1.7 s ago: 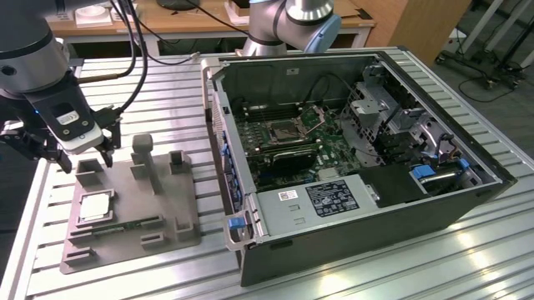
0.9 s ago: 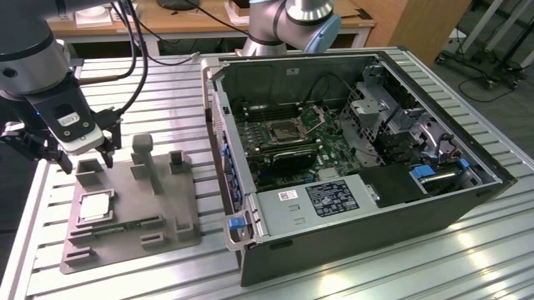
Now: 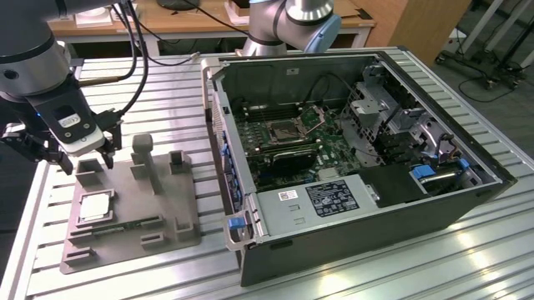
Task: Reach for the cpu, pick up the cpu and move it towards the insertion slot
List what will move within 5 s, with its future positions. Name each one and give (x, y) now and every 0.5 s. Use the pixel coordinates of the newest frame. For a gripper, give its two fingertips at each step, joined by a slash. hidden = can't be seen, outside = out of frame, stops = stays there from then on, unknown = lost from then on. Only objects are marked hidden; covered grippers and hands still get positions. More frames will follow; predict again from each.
gripper: (109, 162)/(72, 168) (110, 163)/(72, 168) (110, 163)/(72, 169) (110, 163)/(73, 169) (110, 164)/(73, 170) (111, 165)/(73, 170) (111, 167)/(74, 172) (111, 172)/(74, 178) (111, 176)/(74, 182) stops

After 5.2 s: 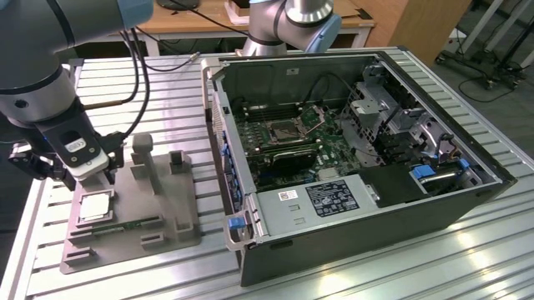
gripper: (111, 178)/(74, 184) (111, 181)/(75, 187) (111, 183)/(75, 189) (112, 188)/(76, 194) (112, 192)/(76, 198) (113, 193)/(77, 199) (114, 194)/(74, 201) (113, 196)/(73, 203) (113, 198)/(73, 205) stops

